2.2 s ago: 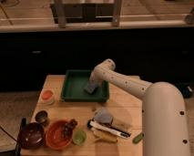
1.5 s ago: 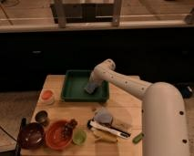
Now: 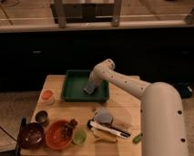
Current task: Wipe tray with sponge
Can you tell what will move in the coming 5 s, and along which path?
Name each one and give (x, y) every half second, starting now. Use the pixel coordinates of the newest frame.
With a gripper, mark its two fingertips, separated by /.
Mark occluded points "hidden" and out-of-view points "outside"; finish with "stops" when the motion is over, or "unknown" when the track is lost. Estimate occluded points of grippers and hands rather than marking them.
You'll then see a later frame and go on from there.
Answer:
robot's right gripper: (91, 82)/(89, 81) (91, 82)/(89, 82) (90, 82)/(89, 82) (90, 83)/(89, 82) (90, 83)/(89, 82) (89, 83)/(88, 83) (89, 83)/(88, 83) (88, 84)/(87, 84) stops

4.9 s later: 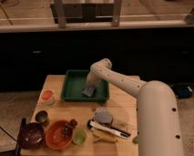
gray sponge: (89, 91) (92, 90) (94, 90) (97, 89) (91, 88) (89, 92) (96, 94) (96, 88) (92, 90) (91, 93) (94, 90)
robot's right gripper: (88, 85)/(87, 85) (89, 86)/(87, 86) (95, 87)/(93, 87) (97, 83)/(95, 83) (88, 82)/(87, 81) (87, 88)/(85, 87) (95, 88)/(94, 88) (95, 81)/(94, 81) (87, 84)/(86, 84) (92, 89)/(91, 89) (98, 87)/(97, 87)

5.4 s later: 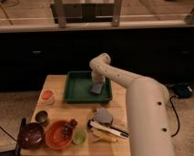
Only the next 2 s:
gray sponge: (97, 88) (90, 89) (91, 93) (98, 93) (98, 90)
robot's right gripper: (94, 82)/(93, 82) (87, 83)/(85, 83) (89, 88)/(88, 88) (98, 87)/(97, 87) (94, 84)/(92, 84)

